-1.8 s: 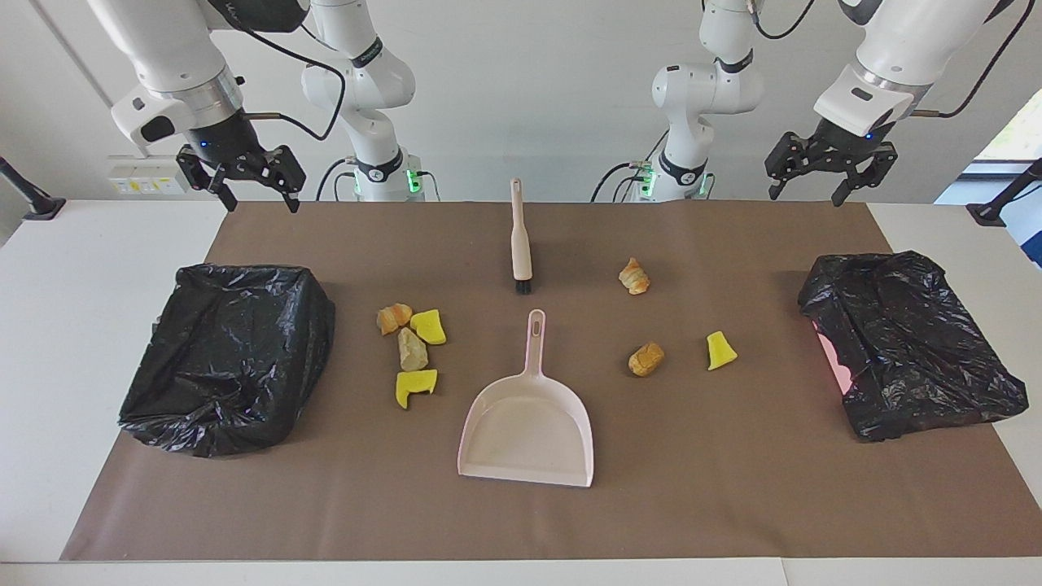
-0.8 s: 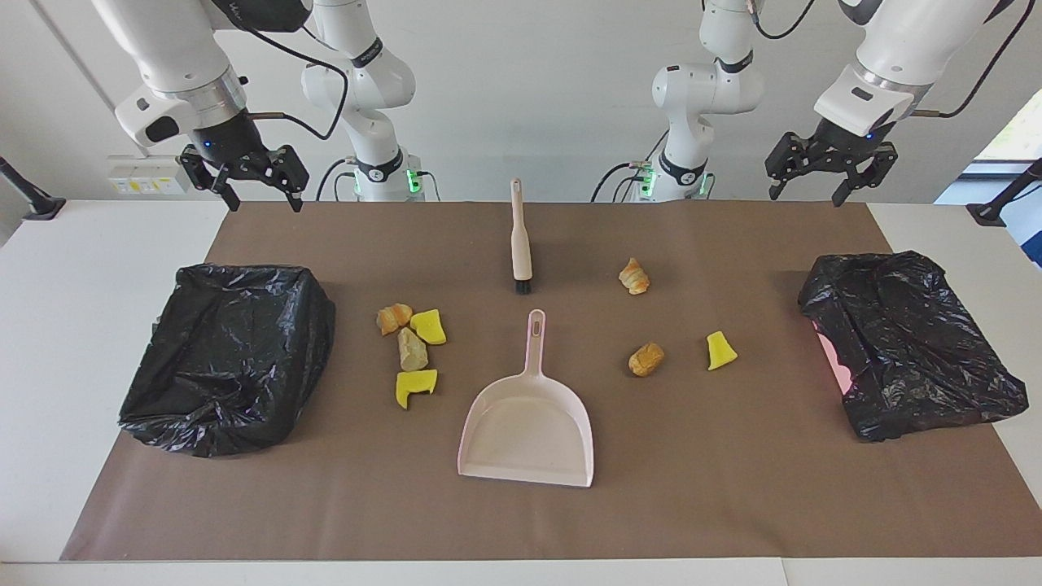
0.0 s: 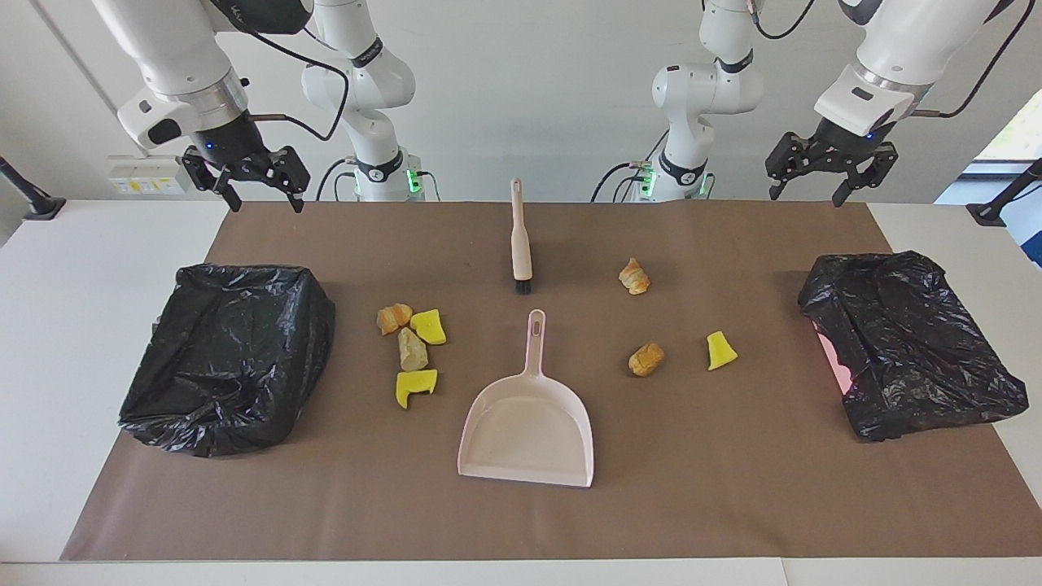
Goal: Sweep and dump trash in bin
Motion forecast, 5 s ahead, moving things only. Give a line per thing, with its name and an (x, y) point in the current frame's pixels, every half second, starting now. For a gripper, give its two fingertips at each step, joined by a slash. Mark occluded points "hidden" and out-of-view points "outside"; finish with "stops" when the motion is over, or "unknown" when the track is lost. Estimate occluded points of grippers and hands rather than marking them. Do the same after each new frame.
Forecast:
pink dustpan: (526, 418) (526, 418) (526, 418) (526, 418) (526, 418) (526, 418) (526, 418) (526, 418) (526, 418) (505, 410) (473, 397)
robot's left gripper: (777, 196)/(835, 201) (777, 196)/(835, 201) (774, 196)/(833, 201) (768, 195)/(827, 201) (736, 191)/(795, 201) (624, 175)/(678, 187) (539, 171)/(583, 180) (505, 180)/(543, 188) (498, 200)/(534, 205) (508, 205)/(525, 207) (521, 209)/(532, 210)
robot's right gripper: (240, 208)/(298, 209) (240, 207)/(297, 208) (241, 208)/(298, 209) (273, 239)/(328, 240) (389, 316)/(438, 319) (448, 335)/(496, 340) (511, 357)/(558, 362) (512, 356)/(558, 361) (516, 350)/(548, 354) (515, 352)/(531, 351) (421, 326)/(437, 317)

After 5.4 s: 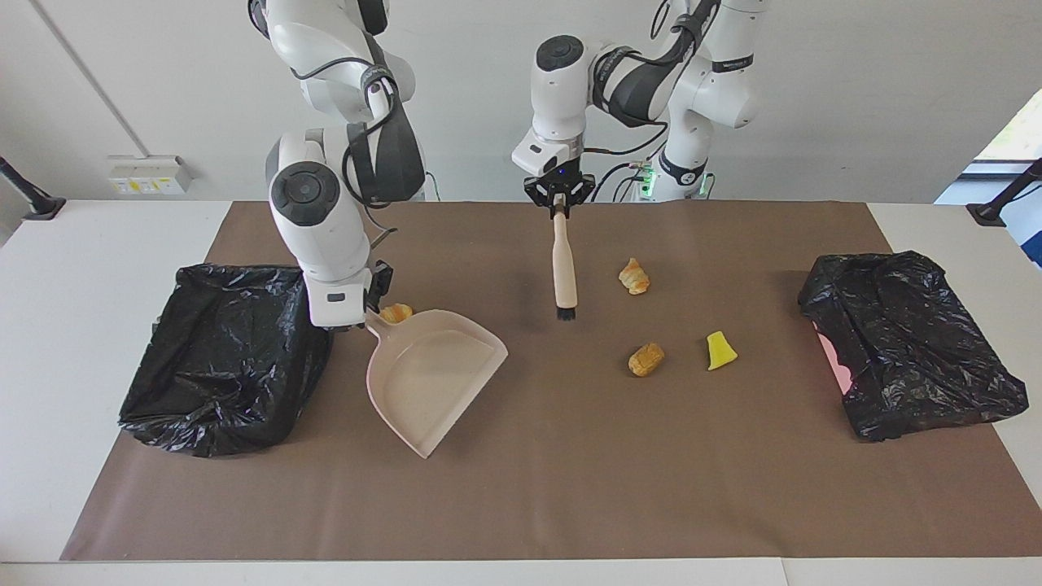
pink dustpan: (430, 376) (458, 335) (501, 326) (533, 328) (547, 330) stops
beige hand brush: (563, 260) (656, 290) (743, 318) (768, 336) (742, 339) (693, 333) (637, 319) (604, 302) (610, 289) (641, 266) (649, 240)
golden brown nugget: (646, 358) (646, 358) (646, 358) (646, 358) (646, 358) (637, 357) (606, 353) (575, 348) stops
yellow sponge wedge: (720, 350) (720, 350) (720, 350) (720, 350) (707, 347) (669, 339) (621, 326) (596, 316) (586, 315) stops
robot's left gripper: (553, 217)/(566, 217) (645, 240)/(659, 239) (735, 270)/(749, 270) (762, 288)/(775, 288) (738, 292)/(750, 292) (684, 290)/(697, 292) (633, 277)/(646, 280) (606, 264)/(618, 266) (603, 251)/(615, 252) (619, 222)/(631, 219) (616, 211)/(624, 203)
robot's right gripper: (361, 324)/(373, 311) (377, 311)/(384, 296) (447, 310)/(451, 297) (469, 309)/(472, 296) (488, 319)/(491, 306) stops

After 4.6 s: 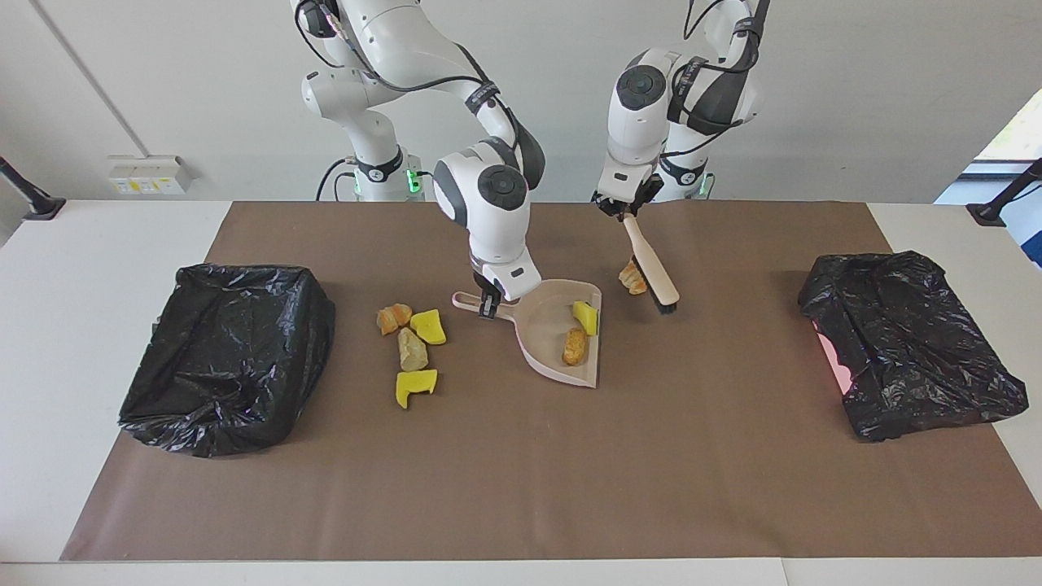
pink dustpan: (550, 329) (549, 322) (547, 319) (545, 316) (544, 316) (545, 316) (545, 316) (545, 316) (545, 316) (500, 299) (385, 267)
beige hand brush: (648, 260) (650, 235) (629, 239) (615, 265) (597, 282) (574, 277) (572, 263) (593, 258) (615, 265) (617, 267) (584, 245)
small croissant piece: (633, 277) (633, 277) (633, 277) (631, 306) (609, 333) (580, 342) (570, 343) (569, 342) (568, 343) (523, 328) (402, 299)
golden brown nugget: (575, 345) (575, 339) (572, 335) (568, 334) (567, 334) (553, 336) (544, 336) (543, 336) (542, 337) (494, 322) (369, 291)
yellow sponge wedge: (584, 316) (581, 308) (579, 305) (576, 303) (571, 303) (554, 297) (547, 291) (551, 291) (552, 293) (509, 273) (403, 242)
robot's left gripper: (620, 220)/(631, 216) (612, 208)/(620, 200) (589, 217)/(595, 209) (580, 253)/(585, 244) (565, 255)/(573, 249) (546, 240)/(557, 238) (556, 211)/(568, 211) (580, 209)/(593, 209) (597, 219)/(610, 218) (600, 222)/(613, 221) (567, 205)/(579, 204)
robot's right gripper: (490, 317)/(493, 304) (488, 317)/(490, 304) (485, 315)/(486, 302) (485, 315)/(486, 302) (484, 305)/(487, 292) (485, 304)/(488, 292) (486, 302)/(489, 289) (485, 303)/(488, 291) (484, 304)/(488, 291) (435, 284)/(440, 270) (309, 240)/(318, 226)

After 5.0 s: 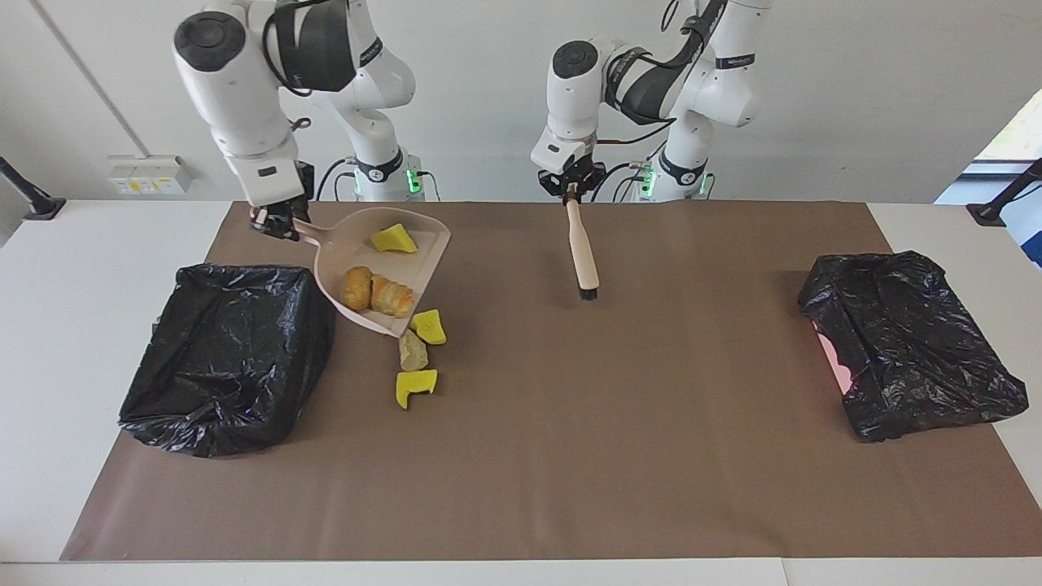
pink dustpan: (374, 264) (260, 290) (178, 304) (150, 300) (126, 301) (149, 298) (297, 342) (437, 367) (535, 388) (568, 385) (570, 383)
beige hand brush: (581, 243) (565, 236) (555, 233) (554, 233) (552, 234) (550, 234) (550, 234) (550, 234) hidden hidden hidden
small croissant piece: (391, 296) (276, 319) (222, 330) (273, 317) (275, 316) (275, 316) hidden (275, 316) stops
golden brown nugget: (357, 288) (237, 310) (179, 325) (239, 339) (211, 355) stops
yellow sponge wedge: (392, 239) (283, 264) (209, 276) (200, 276) (221, 288) stops
robot's left gripper: (564, 203)/(576, 202) (546, 198)/(558, 197) (539, 197)/(550, 196) (541, 198)/(551, 197) (537, 201)/(550, 200) (530, 213)/(568, 211) (569, 223)/(614, 226) (669, 215)/(725, 220) (741, 188)/(802, 192) (782, 184)/(844, 190) (789, 184)/(852, 192)
robot's right gripper: (294, 238)/(303, 224) (143, 238)/(159, 226) (82, 266)/(94, 252) (59, 279)/(64, 263) (36, 276)/(40, 258) (61, 245)/(73, 230) (214, 275)/(233, 267) (402, 293)/(419, 289) (526, 318)/(542, 317) (555, 319)/(570, 318) (543, 312)/(566, 311)

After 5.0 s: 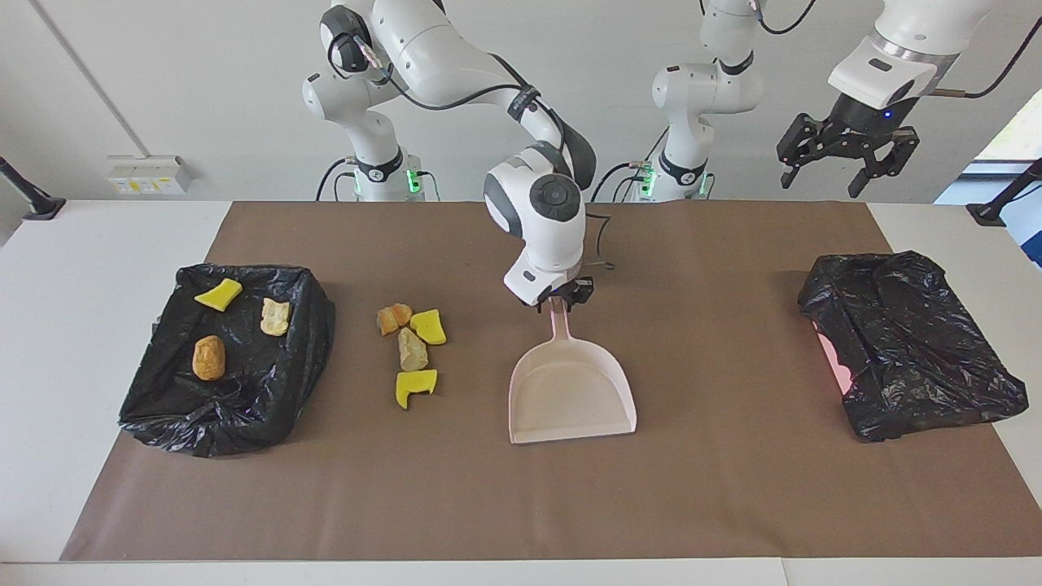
beige hand brush: hidden (550, 234) (550, 234) (550, 234) (550, 235) (547, 237) (502, 247) (417, 280) (369, 294) (382, 300) (390, 299)
orange striped bread piece: (394, 317) (394, 317) (394, 317) (394, 317) (394, 317) (394, 317) (394, 317) (394, 317) (396, 317) (405, 316) (425, 315)
robot's left gripper: (789, 184)/(852, 192) (780, 177)/(843, 185) (761, 178)/(824, 189) (663, 250)/(720, 267) (584, 291)/(633, 307) (554, 309)/(597, 321) (552, 313)/(596, 323) (539, 316)/(582, 325) (548, 322)/(569, 327) (555, 324)/(570, 328) (593, 312)/(607, 319)
robot's right gripper: (540, 308)/(567, 307) (518, 223)/(562, 219) (524, 200)/(562, 194) (527, 203)/(564, 198) (541, 209)/(555, 207) (541, 214)/(552, 213) (497, 211)/(509, 210) (418, 246)/(430, 245) (354, 255)/(367, 255) (362, 262)/(374, 261) (406, 261)/(418, 261)

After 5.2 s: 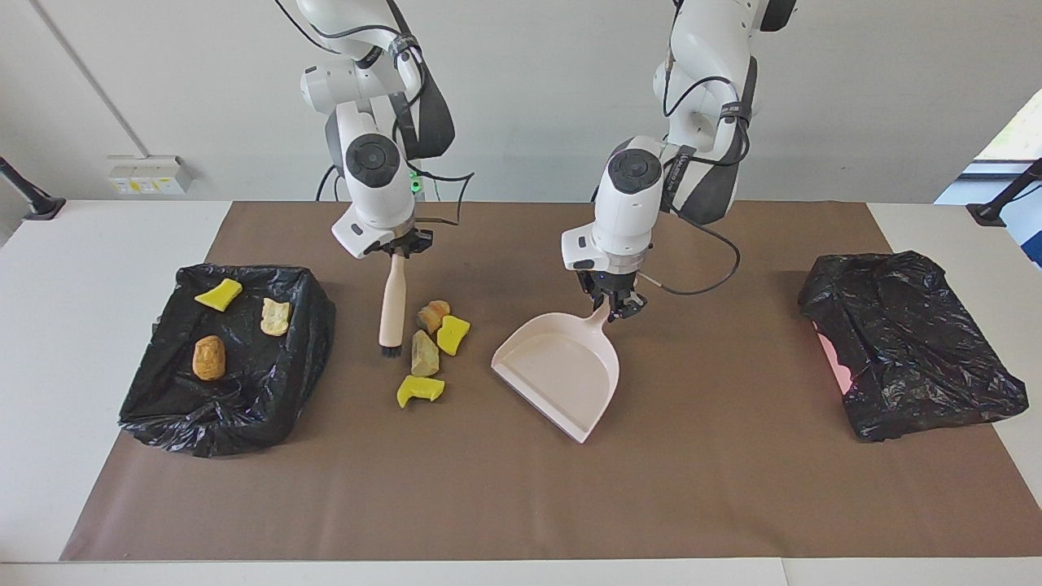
pink dustpan: (563, 366) (562, 352) (560, 340) (558, 330) (558, 329) (558, 329) (558, 329) (558, 329) (560, 329) (567, 330) (571, 332)
beige hand brush: (392, 298) (367, 310) (418, 321) (481, 315) (509, 304) (436, 311) (366, 359) (436, 365) (505, 323) (523, 303) (523, 295)
orange striped bread piece: (433, 314) (433, 314) (446, 311) (502, 312) (552, 344) (560, 348) (560, 348) (560, 348) (563, 347) (571, 348) (576, 350)
yellow sponge chunk: (453, 334) (453, 334) (467, 330) (523, 315) (554, 305) (554, 306) (554, 306) (554, 306) (559, 305) stops
pale beige food chunk: (423, 353) (419, 355) (443, 355) (496, 337) (504, 293) (500, 301) (502, 300) (502, 300) (508, 300) hidden hidden
L-shaped yellow sponge piece: (420, 389) (424, 388) (425, 402) (425, 402) (425, 402) (425, 402) (430, 399) (471, 373) (536, 337) (550, 332) (550, 334)
robot's left gripper: (600, 311)/(612, 320) (609, 309)/(618, 321) (612, 306)/(618, 319) (609, 300)/(613, 313) (609, 300)/(614, 312) (609, 300)/(614, 312) (610, 300)/(615, 312) (610, 300)/(615, 312) (611, 300)/(616, 312) (614, 301)/(619, 313) (625, 305)/(630, 317)
robot's right gripper: (391, 254)/(403, 255) (342, 269)/(355, 269) (406, 282)/(418, 280) (475, 271)/(486, 269) (518, 259)/(529, 256) (430, 260)/(442, 259) (337, 320)/(351, 317) (414, 323)/(426, 319) (496, 277)/(506, 273) (538, 264)/(550, 264) (490, 238)/(502, 238)

